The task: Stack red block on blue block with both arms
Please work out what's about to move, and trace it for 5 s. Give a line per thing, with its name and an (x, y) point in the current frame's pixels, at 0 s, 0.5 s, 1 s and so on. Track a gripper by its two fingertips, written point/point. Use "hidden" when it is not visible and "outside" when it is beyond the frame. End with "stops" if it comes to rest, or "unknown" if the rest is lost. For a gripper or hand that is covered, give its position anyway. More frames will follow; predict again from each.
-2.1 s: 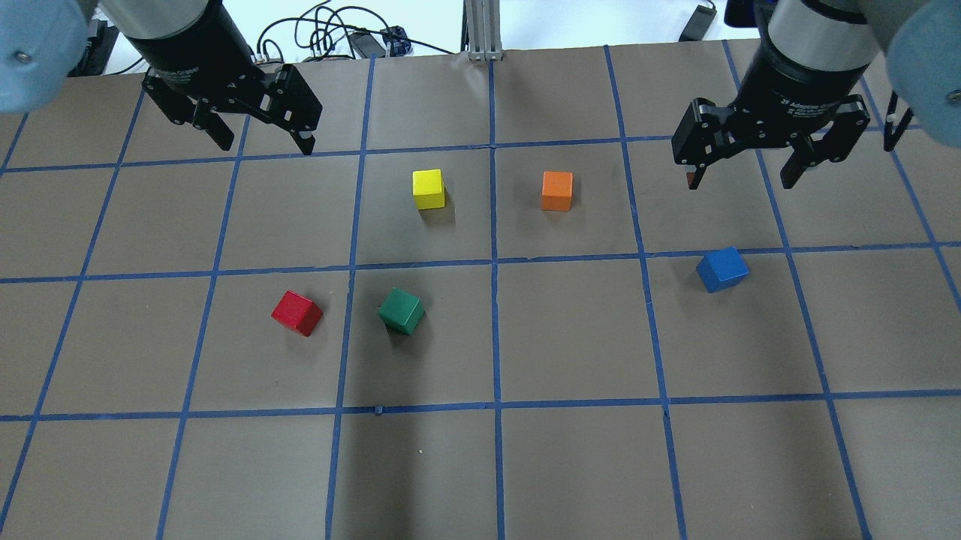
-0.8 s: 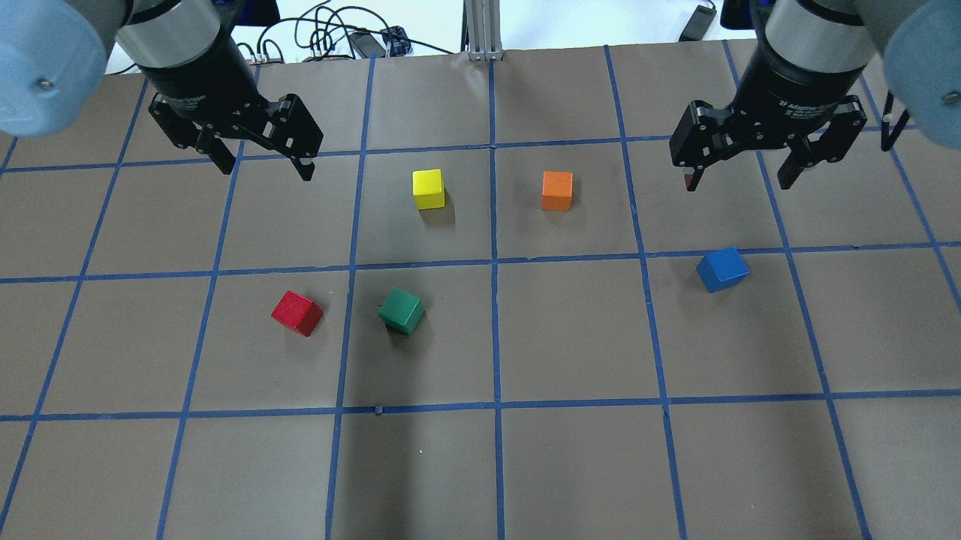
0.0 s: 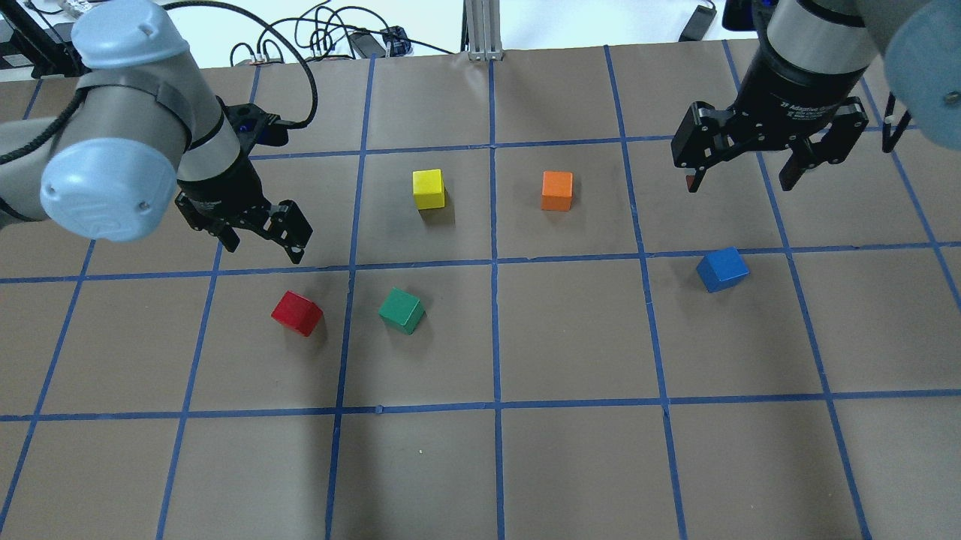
red block: (297, 314) (297, 314) (296, 312) (295, 302) (305, 258) (396, 228) (459, 237) (484, 252) (490, 261) stops
robot's left gripper: (238, 248)/(297, 258) (252, 290)/(303, 307) (269, 315)/(315, 331) (279, 300)/(307, 310) (296, 257)/(325, 264) (376, 231)/(408, 232) (458, 243)/(490, 241) (469, 258)/(500, 255) (469, 262)/(502, 260) (414, 226)/(469, 219) (285, 183)/(348, 181)

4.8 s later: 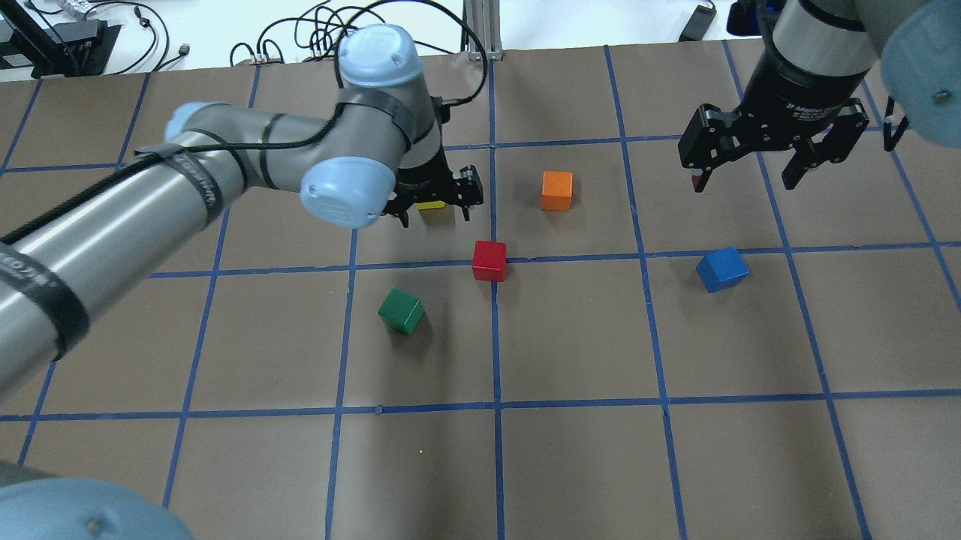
red block: (490, 261) (490, 261) (490, 261) (490, 261) (490, 261) (490, 261) (490, 261) (490, 261) (490, 261) (491, 261) (488, 241)
robot's left gripper: (353, 201)/(411, 197) (249, 177)/(319, 175) (217, 159)/(295, 157) (202, 173)/(282, 172) (206, 187)/(285, 187) (211, 192)/(289, 193) stops
robot's right gripper: (694, 189)/(774, 187) (684, 167)/(761, 165) (642, 153)/(713, 149) (577, 167)/(641, 160) (529, 184)/(589, 185) (490, 214)/(546, 216) (479, 232)/(533, 234) (472, 244)/(524, 248) (468, 252)/(520, 256) (476, 257)/(510, 261) (475, 241)/(506, 245)

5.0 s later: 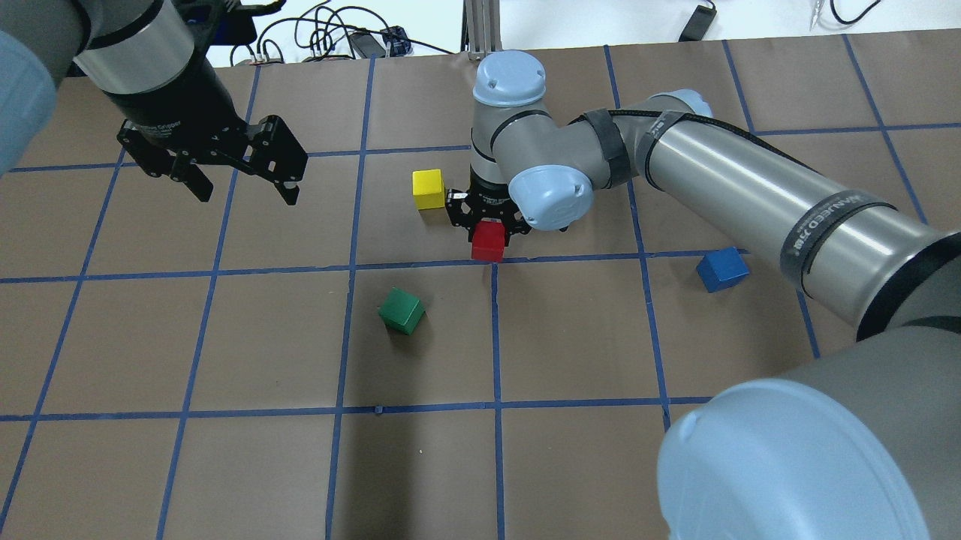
red block: (488, 240) (522, 202) (612, 182) (691, 185) (738, 206) (745, 227) (738, 238) (735, 246) (734, 251) stops
robot's right gripper: (476, 238)/(506, 242) (503, 193)/(537, 198) (595, 164)/(632, 168) (669, 188)/(708, 189) (727, 210)/(764, 206) (725, 228)/(759, 223) (719, 239)/(752, 233) (716, 248)/(748, 241) (715, 251)/(747, 244) (720, 251)/(752, 244) (720, 256)/(752, 250)

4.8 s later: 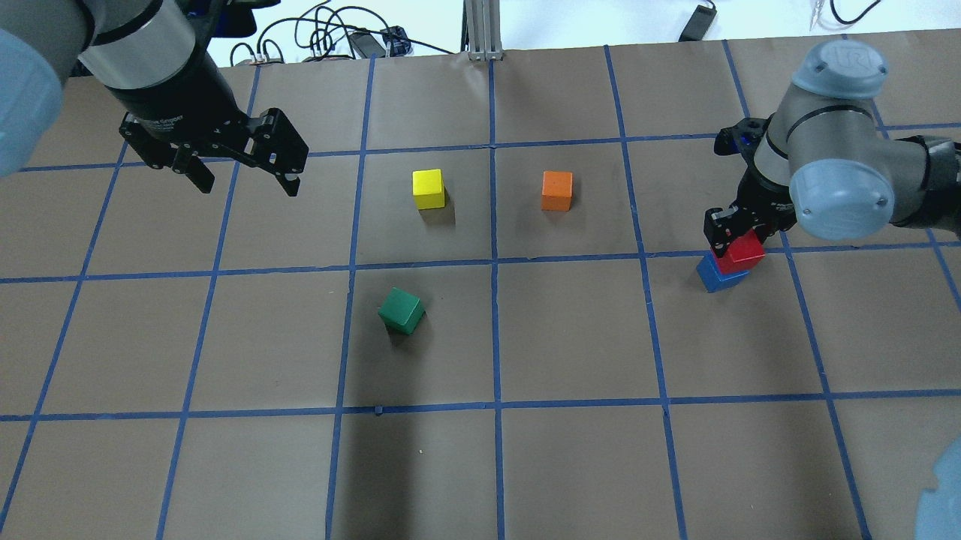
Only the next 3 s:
robot's right gripper: (720, 253)/(753, 247) (719, 257)/(752, 251) (711, 254)/(764, 244) (724, 221)/(782, 210) (748, 174)/(819, 165) (692, 167)/(768, 158) (670, 168)/(746, 164)

